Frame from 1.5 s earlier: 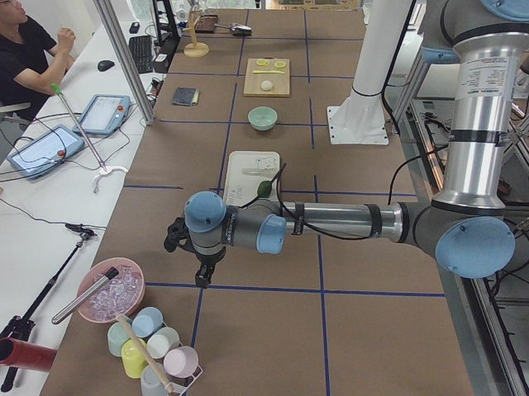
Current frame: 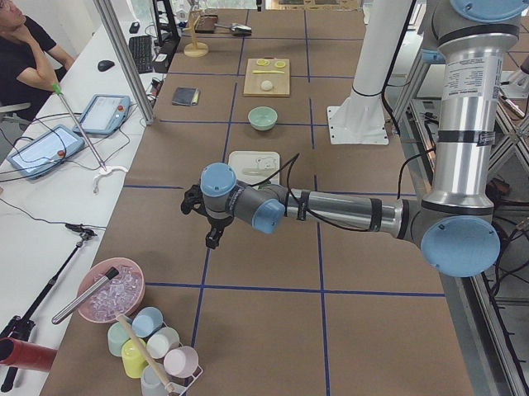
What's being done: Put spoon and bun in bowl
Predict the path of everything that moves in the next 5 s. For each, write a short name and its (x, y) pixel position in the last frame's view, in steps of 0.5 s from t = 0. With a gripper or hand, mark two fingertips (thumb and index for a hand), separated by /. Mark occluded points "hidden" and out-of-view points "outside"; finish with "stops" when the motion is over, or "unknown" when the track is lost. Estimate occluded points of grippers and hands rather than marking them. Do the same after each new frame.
white spoon: (259, 172) (259, 172) (259, 172) (259, 172) (259, 172) (258, 165) (256, 153) (255, 140) (256, 127) (257, 114) (257, 114)
left gripper: (210, 248)/(214, 243) (226, 214)/(228, 208) (241, 181)/(242, 176) (246, 180)/(247, 175) (251, 179)/(252, 174) (253, 171)/(253, 166) (251, 157)/(251, 153) (250, 143)/(250, 140) (251, 130)/(251, 127) (253, 117)/(253, 114) (252, 116)/(252, 112)
right gripper: outside outside (261, 24)/(261, 21) (262, 26)/(262, 23) (263, 29)/(263, 25) (263, 30)/(263, 27) (263, 32)/(263, 29) (264, 36)/(264, 32) (267, 46)/(267, 42) (270, 56)/(270, 51) (271, 67)/(271, 63)
human hand on the left: (12, 27)/(4, 26) (13, 27)/(5, 27) (14, 27)/(7, 27) (15, 27)/(7, 27) (16, 27)/(8, 27) (18, 26)/(11, 26) (21, 25)/(16, 24) (23, 24)/(19, 21) (21, 25)/(20, 18) (19, 25)/(21, 15) (18, 22)/(19, 12)

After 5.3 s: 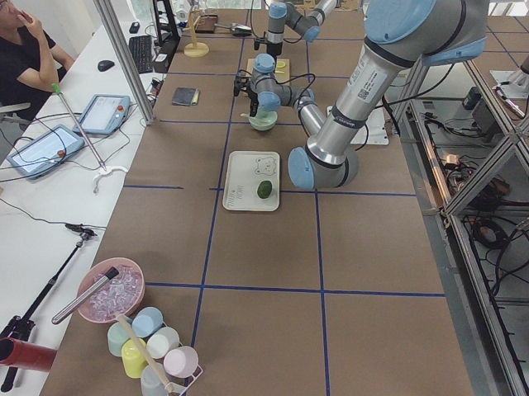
left gripper: (252, 117)/(252, 114) (250, 117)/(251, 114) (248, 117)/(249, 113) (246, 117)/(248, 113) (246, 118)/(249, 114) (244, 121)/(247, 117) (241, 126)/(244, 122) (238, 130)/(241, 126) (236, 134)/(239, 129) (225, 153)/(226, 148) (215, 172)/(214, 167)
right gripper: (271, 75)/(271, 71) (270, 79)/(270, 75) (269, 83)/(269, 79) (268, 87)/(268, 83) (267, 87)/(267, 83) (267, 88)/(267, 84) (266, 89)/(266, 84) (266, 94)/(266, 90) (266, 103)/(266, 99) (258, 80)/(258, 76) (250, 56)/(251, 53)

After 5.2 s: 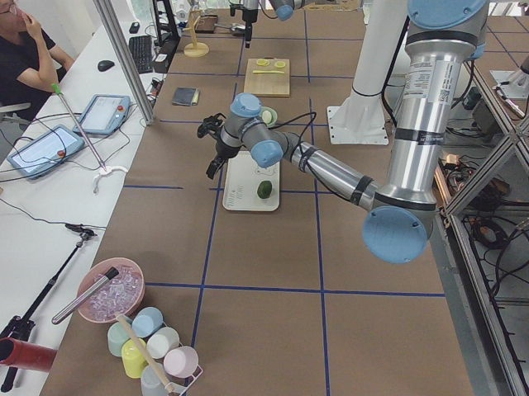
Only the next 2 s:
left gripper: (211, 179)/(209, 173) (191, 211)/(186, 204) (198, 232)/(195, 225) (210, 253)/(208, 246) (220, 271)/(220, 265)
right gripper: (247, 48)/(248, 45) (252, 24)/(252, 20) (258, 18)/(258, 15) (263, 15)/(263, 12) (268, 12)/(268, 9)

